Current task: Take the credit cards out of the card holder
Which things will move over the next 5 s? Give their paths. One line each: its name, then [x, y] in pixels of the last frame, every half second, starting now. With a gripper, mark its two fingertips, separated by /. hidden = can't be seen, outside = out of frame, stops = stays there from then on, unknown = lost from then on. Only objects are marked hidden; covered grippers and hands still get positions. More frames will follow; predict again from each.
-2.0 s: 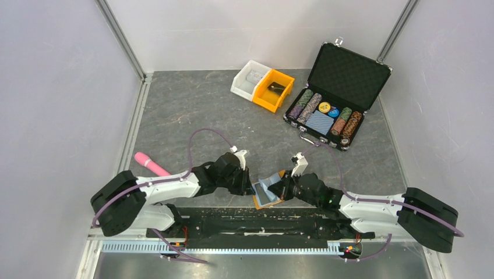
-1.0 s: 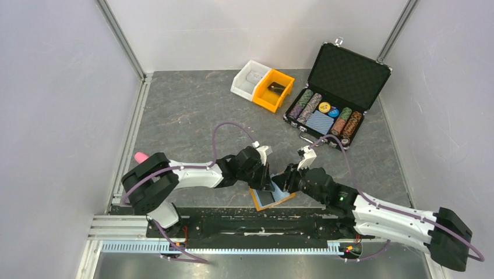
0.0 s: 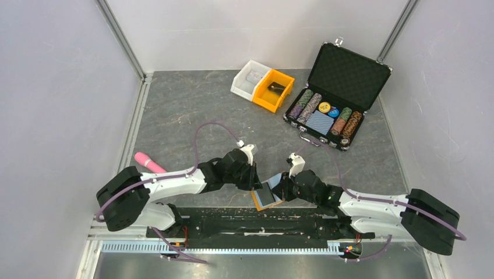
black credit card: [265, 194] [266, 194] [266, 194] [267, 194] [267, 194] [267, 194] [268, 193] [271, 192] [276, 189] stops
robot's left gripper: [261, 186]/[262, 187] [258, 194]/[258, 194] [259, 194]/[260, 194] [260, 194]/[260, 194] [260, 194]/[260, 194] [259, 195]/[260, 195] [258, 195]/[258, 195] [258, 195]/[259, 195] [258, 195]/[259, 195] [254, 195]/[260, 196] [253, 182]/[266, 186]
robot's right gripper: [272, 190]/[274, 189] [269, 189]/[271, 188] [271, 189]/[274, 189] [272, 191]/[276, 189] [270, 192]/[274, 191] [274, 193]/[274, 193] [275, 191]/[275, 191] [277, 190]/[277, 190] [283, 188]/[283, 188] [285, 182]/[285, 182] [282, 182]/[282, 182]

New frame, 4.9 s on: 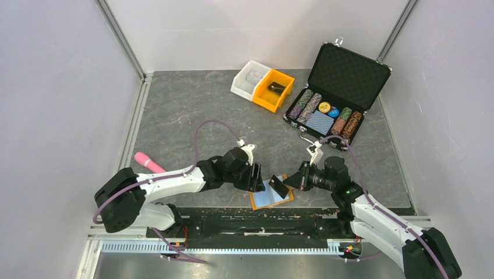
black credit card: [278, 187] [276, 187] [275, 188] [275, 185] [276, 176] [275, 173] [273, 165] [271, 125] [271, 92] [276, 85] [277, 84]
robot's left gripper: [253, 186]/[264, 188] [253, 175]/[265, 181] [265, 176]/[273, 182] [268, 180]/[268, 180] [267, 170]/[267, 170] [265, 170]/[265, 170] [251, 165]/[263, 170] [231, 154]/[248, 164] [220, 160]/[238, 171] [218, 159]/[236, 170] [216, 159]/[234, 170]
robot's right gripper: [283, 182]/[283, 182] [281, 181]/[281, 181] [278, 180]/[278, 180] [278, 178]/[279, 177] [281, 170]/[284, 166] [283, 171]/[283, 171] [283, 166]/[283, 166] [282, 128]/[282, 128] [278, 86]/[278, 86] [282, 82]/[282, 82] [284, 80]/[284, 80]

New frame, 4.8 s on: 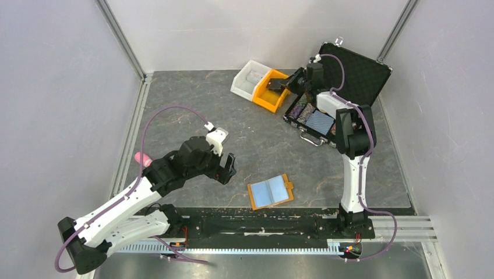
robot's left gripper: [216, 159]/[235, 170] [215, 159]/[234, 170] [215, 159]/[234, 170] [215, 159]/[234, 170] [215, 159]/[234, 170] [215, 159]/[234, 170] [215, 159]/[234, 170] [215, 159]/[234, 170] [214, 158]/[233, 169] [209, 157]/[229, 167] [200, 152]/[221, 160]
robot's right gripper: [282, 82]/[282, 82] [286, 78]/[286, 78] [286, 80]/[286, 80] [287, 81]/[287, 81] [286, 80]/[286, 81] [284, 79]/[285, 80] [285, 78]/[286, 79] [287, 77]/[288, 78] [291, 71]/[292, 73] [294, 71]/[297, 74] [271, 150]/[283, 149]

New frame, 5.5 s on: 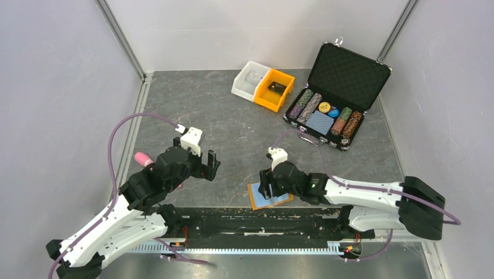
orange card holder with blue sleeves: [270, 192] [270, 192] [271, 191] [277, 188] [277, 188] [279, 185] [283, 183] [279, 182] [273, 183] stops
robot's left gripper: [198, 153]/[219, 161] [197, 153]/[218, 161] [197, 153]/[218, 161] [209, 163]/[229, 169] [210, 166]/[229, 171] [209, 166]/[228, 171] [209, 166]/[228, 171] [210, 166]/[229, 171] [210, 167]/[230, 173] [214, 162]/[233, 168] [210, 152]/[227, 159]
robot's right gripper: [260, 189]/[273, 183] [252, 197]/[266, 190] [258, 194]/[264, 191] [263, 187]/[263, 187] [260, 192]/[274, 186] [264, 189]/[269, 187] [271, 186]/[271, 186] [267, 180]/[267, 180] [263, 180]/[265, 180] [265, 155]/[281, 150] [294, 149]/[316, 146]

